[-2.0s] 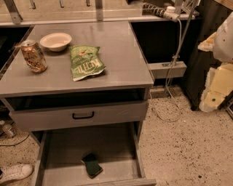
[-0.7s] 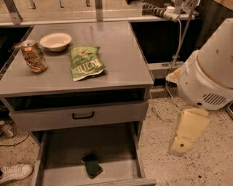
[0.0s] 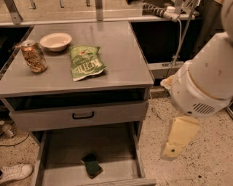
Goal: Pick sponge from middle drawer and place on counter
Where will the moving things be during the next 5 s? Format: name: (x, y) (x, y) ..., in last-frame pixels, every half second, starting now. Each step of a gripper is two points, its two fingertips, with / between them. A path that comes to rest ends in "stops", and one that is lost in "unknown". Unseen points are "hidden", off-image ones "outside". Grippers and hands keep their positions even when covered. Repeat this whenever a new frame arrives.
robot gripper with yellow fingers: (168, 158)/(161, 83) (149, 166)/(145, 97) (129, 174)/(130, 110) (117, 179)/(124, 126) (106, 181)/(120, 137) (103, 182)/(117, 140) (95, 185)/(111, 149) (89, 185)/(107, 151) (88, 184)/(106, 150) (86, 177)/(107, 147) (84, 176)/(106, 148)

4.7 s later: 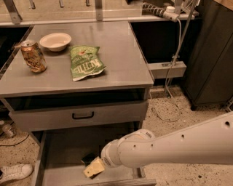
robot gripper with yellow fingers: (85, 175)/(108, 146) (83, 177)/(106, 150) (81, 180)/(103, 153) (78, 181)/(99, 155) (70, 179)/(91, 155) (73, 177)/(93, 155) (75, 175)/(95, 155) (78, 173)/(96, 155) (81, 173)/(98, 158) (85, 174)/(99, 160) (85, 175)/(97, 164)

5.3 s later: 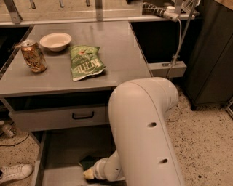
green and yellow sponge: (90, 167) (89, 167) (88, 165) (88, 159) (92, 156) (95, 153) (100, 149) (104, 143) (104, 138) (109, 124) (114, 115)
robot gripper with yellow fingers: (84, 175)/(94, 167) (84, 175)/(93, 167) (83, 172)/(92, 164) (85, 168)/(93, 159) (89, 165)/(97, 156) (91, 163)/(99, 154) (96, 158)/(104, 149) (98, 153)/(107, 143) (99, 146)/(108, 138) (102, 133)/(112, 124) (107, 124)/(118, 116)

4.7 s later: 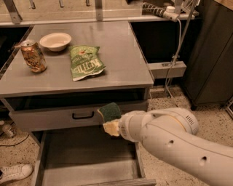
green and yellow sponge: (111, 119) (116, 113) (124, 100) (131, 87) (133, 80) (132, 71) (130, 63) (127, 59) (125, 63) (124, 66) (123, 67)
robot gripper with yellow fingers: (104, 128)/(114, 120) (109, 123)/(119, 114) (116, 109)/(127, 101) (123, 95)/(134, 87) (124, 89)/(136, 80) (123, 79)/(135, 72) (122, 69)/(133, 63) (120, 64)/(131, 59) (117, 68)/(128, 62) (116, 70)/(127, 65) (115, 71)/(127, 66)

